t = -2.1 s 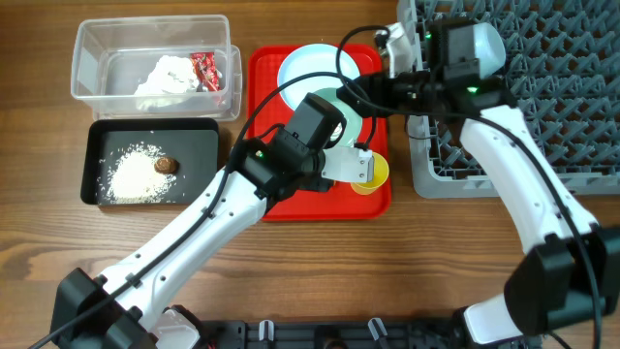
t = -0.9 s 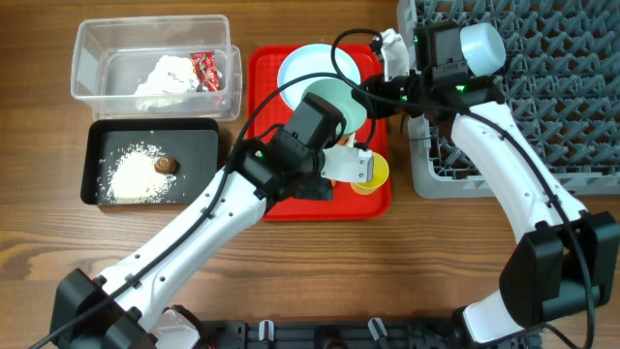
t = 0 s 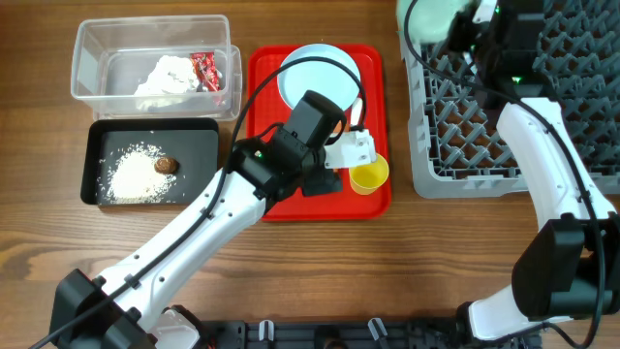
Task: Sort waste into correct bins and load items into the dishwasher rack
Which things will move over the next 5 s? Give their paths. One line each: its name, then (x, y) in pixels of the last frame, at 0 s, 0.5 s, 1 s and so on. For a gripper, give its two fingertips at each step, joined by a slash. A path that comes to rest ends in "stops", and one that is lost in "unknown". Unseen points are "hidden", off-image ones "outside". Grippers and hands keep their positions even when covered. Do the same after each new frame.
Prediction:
pale green bowl: (428, 14) hidden hidden (583, 19) (580, 22) (556, 35) (537, 46) (532, 46) stops
robot's left gripper: (325, 120)/(334, 171) (288, 119)/(316, 162) (287, 120)/(316, 162) (287, 120)/(316, 162) (287, 120)/(316, 162) (287, 120)/(316, 162) (287, 120)/(316, 162) (287, 120)/(316, 162) (289, 117)/(318, 159) (239, 104)/(287, 107) (252, 112)/(294, 104)
robot's right gripper: (475, 3)/(475, 3) outside outside (607, 4)/(608, 4) (587, 21)/(588, 21) (542, 28)/(543, 27) (507, 24)/(552, 10) (489, 1)/outside (392, 27)/(430, 26) (367, 38)/(405, 36) (374, 52)/(415, 54)

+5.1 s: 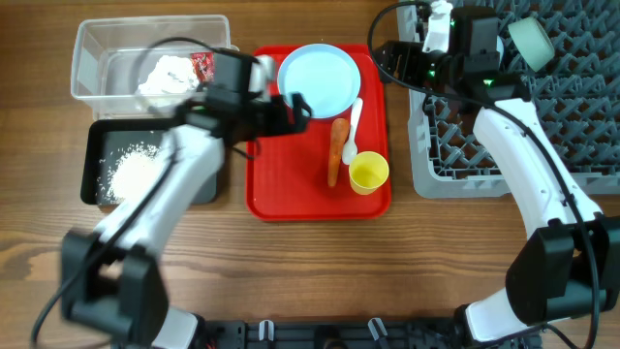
orange carrot: (336, 151) (329, 153) (321, 156) (314, 158) (261, 159) (208, 160) (155, 161) (167, 147) (170, 139) stops
robot's left gripper: (268, 118)/(310, 113) (310, 132)/(350, 141) (316, 134)/(335, 138) (312, 143)/(322, 145) (214, 140)/(227, 139) (147, 160)/(153, 150) (146, 169)/(160, 147) (143, 108)/(169, 77) (246, 89)/(279, 85) (221, 101)/(265, 97) (214, 111)/(268, 106)
robot's right gripper: (375, 54)/(416, 57) (378, 62)/(419, 66) (380, 64)/(423, 68) (381, 64)/(423, 68) (381, 64)/(424, 68) (381, 65)/(424, 69) (381, 66)/(424, 70) (381, 66)/(424, 70) (381, 56)/(422, 60) (343, 63)/(372, 64) (347, 88)/(366, 88)

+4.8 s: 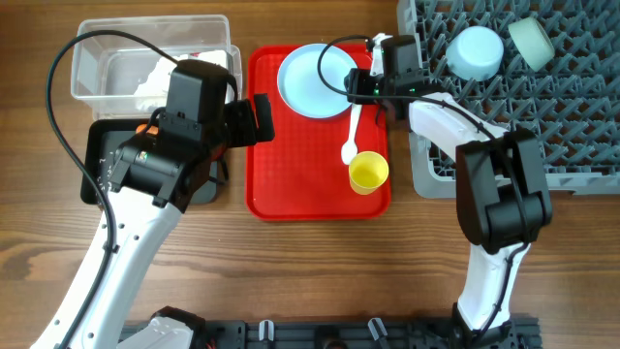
light blue plate: (319, 80) (319, 97) (351, 47) (402, 30) (452, 39) (442, 57) (444, 64) stops
yellow cup: (368, 173) (368, 173) (368, 173) (368, 173) (368, 173) (368, 173) (368, 173) (368, 173) (368, 173) (365, 167) (351, 138)
robot's left gripper: (214, 111)/(268, 106) (214, 111)/(268, 106) (214, 111)/(268, 107) (214, 111)/(268, 107) (214, 111)/(268, 106) (214, 111)/(268, 106) (214, 111)/(268, 107) (214, 111)/(268, 106) (237, 104)/(288, 102) (324, 145)/(363, 160) (346, 160)/(346, 160)
robot's right gripper: (346, 81)/(368, 82) (356, 88)/(356, 88) (381, 54)/(381, 54) outside (514, 25)/(515, 25) (493, 28)/(493, 28) (432, 31)/(484, 18) (383, 61)/(432, 48) (471, 38)/(515, 55) (477, 37)/(521, 56) (476, 41)/(519, 60)

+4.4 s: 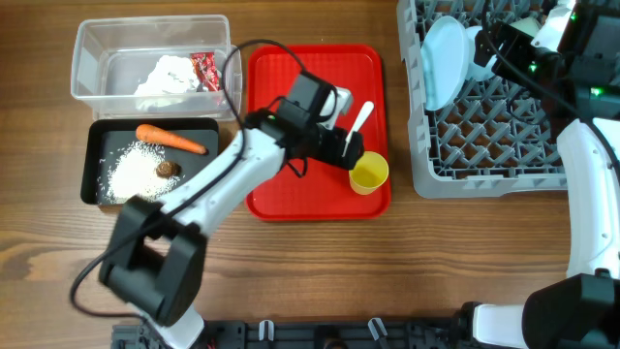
yellow cup: (368, 173) (354, 144) (340, 115) (325, 86) (325, 79) (325, 76) (324, 73) (323, 71) (336, 65) (400, 47) (460, 69)
robot's left gripper: (323, 139)/(363, 153) (344, 161)/(346, 162) (344, 154)/(344, 154) (307, 83)/(307, 83) (310, 72)/(310, 72) (308, 69)/(308, 69) (307, 69)/(307, 69) (307, 70)/(307, 70) (306, 68)/(308, 71) stops
robot's right gripper: (478, 36)/(521, 55) (477, 39)/(520, 59) (469, 46)/(511, 64) (388, 62)/(408, 45) (340, 94)/(347, 71) (329, 101)/(333, 78) (329, 96)/(331, 77) (328, 92)/(331, 67) (336, 87)/(338, 65) (411, 59)/(420, 54) (460, 73)/(481, 80)

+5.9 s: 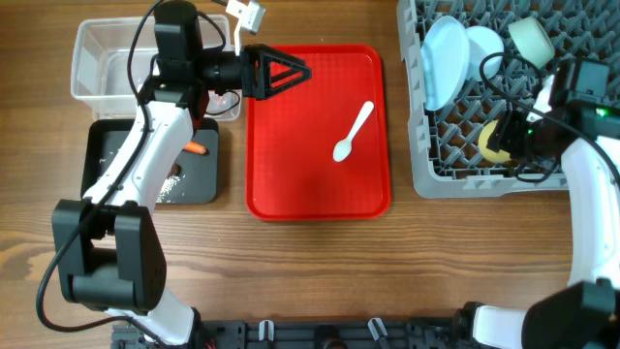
yellow cup: (501, 141) (491, 150) (485, 159) (483, 161) hidden hidden hidden hidden hidden hidden (483, 161)
white plastic spoon: (353, 132) (353, 132) (353, 132) (353, 132) (353, 132) (353, 132) (356, 131) (361, 130) (353, 133) (289, 146) (289, 146)
robot's left gripper: (305, 65)/(309, 75) (305, 65)/(309, 75) (305, 65)/(309, 75) (305, 67)/(309, 77) (267, 68)/(275, 63) (214, 109)/(254, 92) (207, 108)/(248, 92) stops
robot's right gripper: (491, 140)/(521, 154) (476, 142)/(514, 158) (457, 83)/(503, 100) (351, 82)/(395, 82) (328, 112)/(369, 111) (345, 115)/(367, 115) (348, 135)/(368, 134) (359, 124)/(367, 123) (364, 122)/(364, 122) (347, 135)/(369, 128) (295, 148)/(320, 118)

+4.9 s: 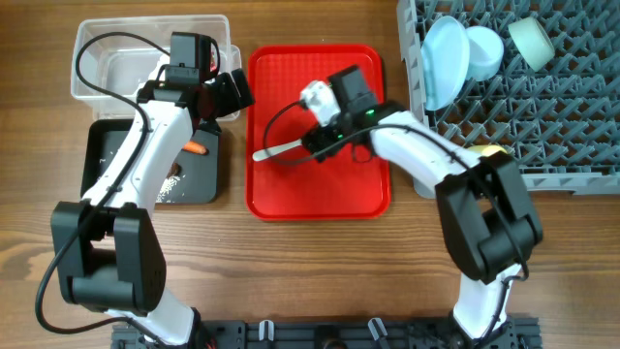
white plastic spoon: (289, 146) (289, 146) (289, 146) (291, 148) (302, 154) (319, 157) (337, 139) (341, 128) (345, 129) (349, 129) (344, 124)
robot's left gripper: (206, 108)/(247, 91) (161, 120)/(193, 92) stops
robot's right gripper: (302, 145)/(328, 119) (295, 148)/(315, 114) (302, 157)/(314, 127) (308, 150)/(316, 133) (322, 163)/(329, 152) (333, 177)/(341, 168) (346, 144)/(350, 140) (345, 137)/(366, 118) (351, 139)/(364, 127) (354, 145)/(355, 144) (349, 125)/(351, 123)

